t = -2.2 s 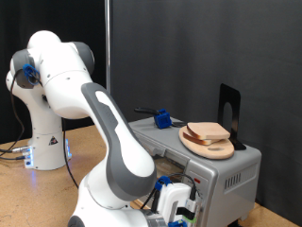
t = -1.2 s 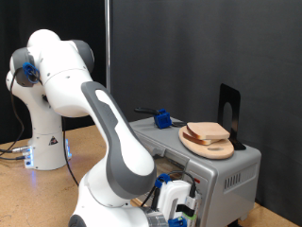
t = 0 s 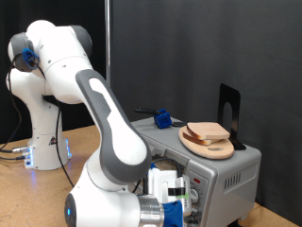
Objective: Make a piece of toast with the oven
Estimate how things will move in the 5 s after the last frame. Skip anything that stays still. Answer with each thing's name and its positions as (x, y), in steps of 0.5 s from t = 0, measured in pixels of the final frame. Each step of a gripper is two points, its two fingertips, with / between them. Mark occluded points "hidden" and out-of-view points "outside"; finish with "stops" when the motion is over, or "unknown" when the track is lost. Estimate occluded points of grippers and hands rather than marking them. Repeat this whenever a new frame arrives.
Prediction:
gripper: (195, 221)/(195, 216) (189, 215)/(190, 212) (182, 219)/(184, 211) outside/(179, 201) outside/(182, 196) outside/(181, 205) outside/(188, 209) outside/(187, 218) (185, 225)/(186, 222) (186, 225)/(186, 220) (187, 224)/(187, 220)

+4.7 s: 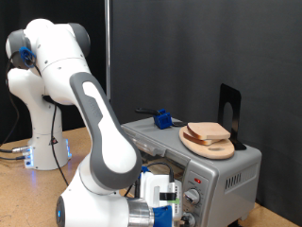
gripper: (186, 225)/(186, 220) (192, 221)/(192, 216) (195, 218)/(194, 215) outside/(191, 213) outside/(186, 205) outside/(186, 204) outside/(188, 210) (186, 225)/(187, 221) (187, 224)/(187, 220) stops

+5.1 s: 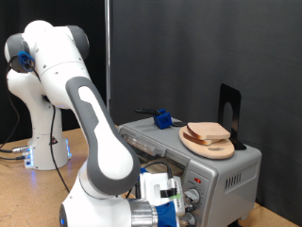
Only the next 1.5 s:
gripper: (192, 220)/(191, 216) outside/(186, 208) (174, 225)/(172, 190) (157, 217)/(158, 183)

